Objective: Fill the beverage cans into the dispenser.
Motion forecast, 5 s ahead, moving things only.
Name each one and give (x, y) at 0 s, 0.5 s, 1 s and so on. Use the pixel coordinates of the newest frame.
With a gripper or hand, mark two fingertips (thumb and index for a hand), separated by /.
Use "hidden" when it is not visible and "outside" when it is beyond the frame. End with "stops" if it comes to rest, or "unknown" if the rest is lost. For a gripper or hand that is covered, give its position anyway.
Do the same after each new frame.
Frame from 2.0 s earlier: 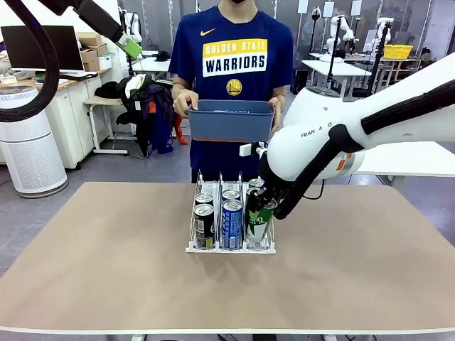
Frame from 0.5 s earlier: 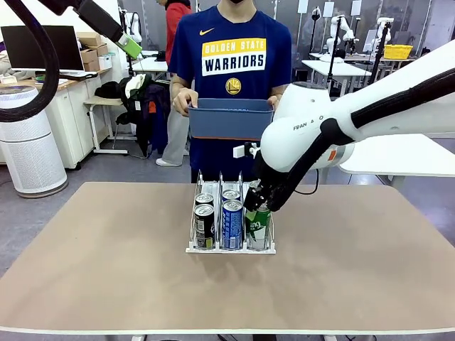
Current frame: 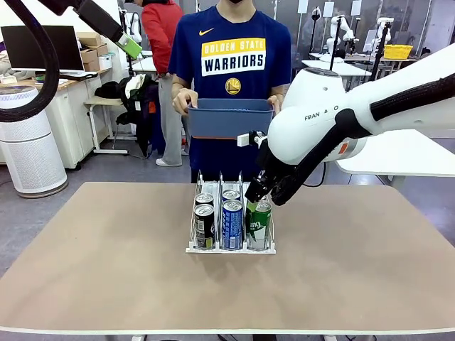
blue Pocari Sweat can: (230, 115) (230, 116) (230, 116) (230, 116) (230, 116) (229, 115) (227, 114) (227, 107) (218, 69) (181, 57) (142, 77)
hand on the left: (195, 107)/(188, 112) (195, 108)/(188, 113) (196, 108)/(188, 113) (196, 108)/(188, 113) (196, 108)/(188, 113) (203, 106)/(197, 111) (222, 99)/(220, 107) (224, 94)/(223, 107) (212, 66)/(220, 76) (186, 63)/(181, 73) (159, 77)/(133, 87)
hand on the right: (269, 102)/(274, 121) (269, 103)/(274, 122) (270, 103)/(274, 123) (270, 103)/(274, 123) (270, 102)/(274, 124) (269, 102)/(274, 123) (267, 101)/(272, 122) (267, 101)/(271, 122) (266, 98)/(272, 120) (264, 97)/(271, 118) (259, 98)/(268, 118)
robot's right gripper: (273, 198)/(251, 209) (272, 199)/(250, 210) (273, 186)/(252, 197) (295, 108)/(276, 113) (324, 51)/(305, 47) (353, 27)/(332, 19) (360, 20)/(339, 12) stops

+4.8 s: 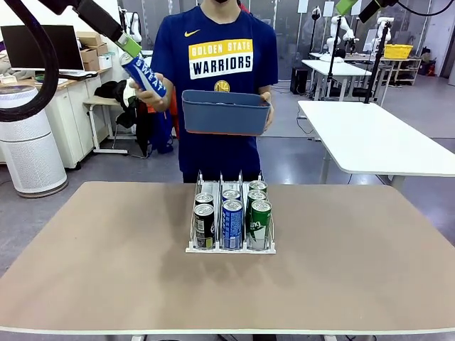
blue Pocari Sweat can: (144, 75) (141, 79) (143, 83) (146, 87) (148, 87) (148, 88) (148, 88) (147, 88) stops
black beverage can: hidden (216, 113) (221, 114) (224, 117) (227, 118) hidden hidden hidden hidden hidden hidden
blue-grey plastic basket: (226, 112) (223, 116) (227, 118) (228, 119) stops
hand on the left: (161, 76)/(135, 86) (156, 79)/(130, 90) (158, 82)/(133, 95) (161, 85)/(135, 98) (163, 85)/(137, 97) (162, 85)/(137, 97) (162, 85)/(137, 97) (162, 85)/(137, 97) (161, 85)/(135, 97) stops
hand on the right: (261, 97)/(269, 117) (257, 100)/(266, 119) (264, 103)/(271, 122) (267, 104)/(273, 124) stops
robot's left gripper: (137, 54)/(129, 47) (137, 54)/(129, 47) (137, 54)/(129, 47) (137, 54)/(129, 47) (122, 65)/(111, 51) (121, 70)/(108, 55) (124, 71)/(109, 55) (125, 74)/(110, 60) (133, 79)/(119, 65) (140, 82)/(127, 70) (146, 83)/(133, 71)

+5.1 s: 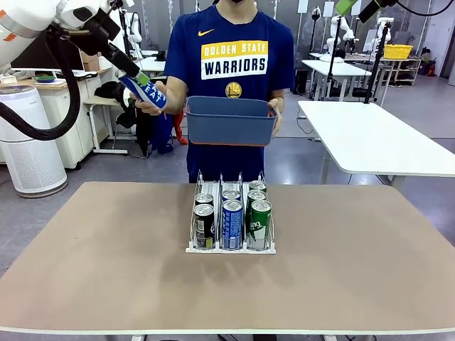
hand on the left: (158, 84)/(133, 96) (159, 83)/(134, 96) (158, 82)/(133, 95) (157, 81)/(133, 94) (159, 82)/(134, 96) (159, 82)/(134, 94) (160, 82)/(134, 95) (160, 83)/(134, 96) (160, 83)/(135, 96) (160, 83)/(135, 96) (165, 86)/(145, 101)
robot's left gripper: (147, 83)/(134, 71) (144, 82)/(132, 71) (144, 83)/(131, 72) (145, 82)/(135, 75) (140, 85)/(138, 84) (142, 86)/(134, 79) stops

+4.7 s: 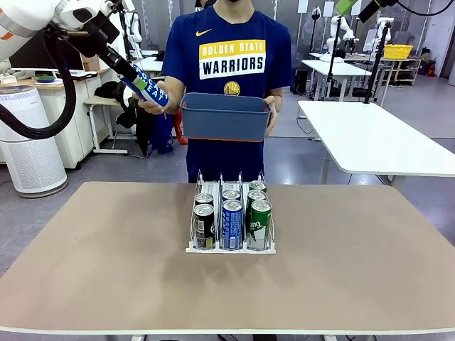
blue Pocari Sweat can: (146, 85) (145, 86) (145, 87) (148, 92) (161, 112) (169, 124) (175, 130) (197, 141) (225, 172) (239, 207) (237, 213)
hand on the left: (160, 83)/(135, 96) (168, 87)/(152, 104) (176, 92)/(170, 113) (182, 95)/(184, 119) (183, 95)/(185, 119) (184, 94)/(186, 119) (185, 94)/(187, 119) (187, 94)/(188, 119) outside outside outside
robot's left gripper: (144, 87)/(136, 80) (144, 87)/(136, 80) (144, 87)/(136, 80) (144, 87)/(136, 81) (156, 104)/(145, 98) (181, 127)/(169, 123) (179, 127)/(167, 123) (208, 137)/(191, 133) (238, 172)/(217, 167) (249, 206)/(230, 199) (247, 211)/(229, 204)

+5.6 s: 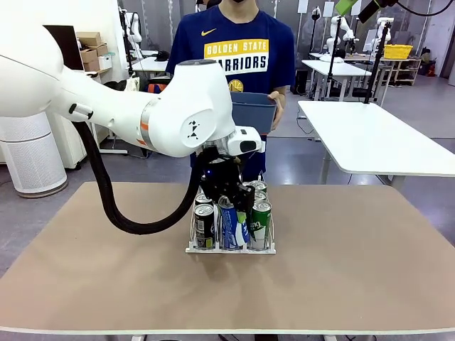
blue Pocari Sweat can: (232, 221) (228, 214) (226, 212) (228, 217) (230, 223) stops
blue Pocari Sweat can: (231, 224) hidden hidden hidden hidden hidden hidden (229, 213) stops
robot's left gripper: (242, 220)/(225, 213) (232, 213)/(216, 207) (235, 210)/(219, 204) (236, 217)/(219, 211) (239, 223)/(223, 216) (238, 225)/(223, 219) (240, 225)/(221, 217) (246, 214)/(221, 204) (247, 216)/(220, 206) (247, 215)/(220, 205) (248, 207)/(223, 198)

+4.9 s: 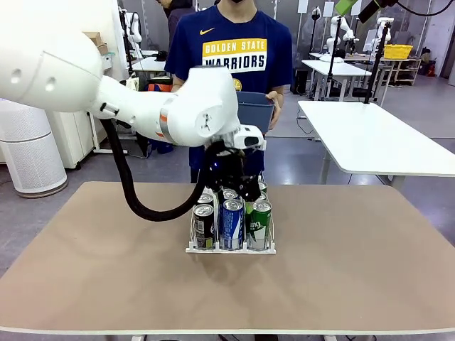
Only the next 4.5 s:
black beverage can: hidden hidden (228, 110) (227, 108) (226, 107) (203, 96) (174, 82) (151, 72) (150, 76) (149, 79)
blue-grey plastic basket: (230, 112) (230, 112) (230, 112) (230, 112) (230, 112) (227, 112) (223, 111) (221, 111) (224, 112) (226, 113)
hand on the left: outside outside (188, 92)/(183, 105) (203, 95)/(198, 105) (217, 98)/(214, 106) (202, 90)/(194, 99) (180, 79)/(165, 90) (162, 71)/(141, 83) (161, 72)/(140, 86) (161, 74)/(139, 90)
hand on the right: (267, 96)/(274, 117) (267, 96)/(273, 117) (267, 96)/(273, 117) (267, 96)/(273, 117) (267, 96)/(273, 117) (263, 97)/(270, 117) (259, 97)/(266, 117) (257, 98)/(264, 117) (261, 99)/(268, 119) (265, 99)/(271, 120)
robot's left gripper: (249, 212)/(223, 203) (210, 168)/(186, 160) (166, 96)/(140, 88) (149, 55)/(122, 45) stops

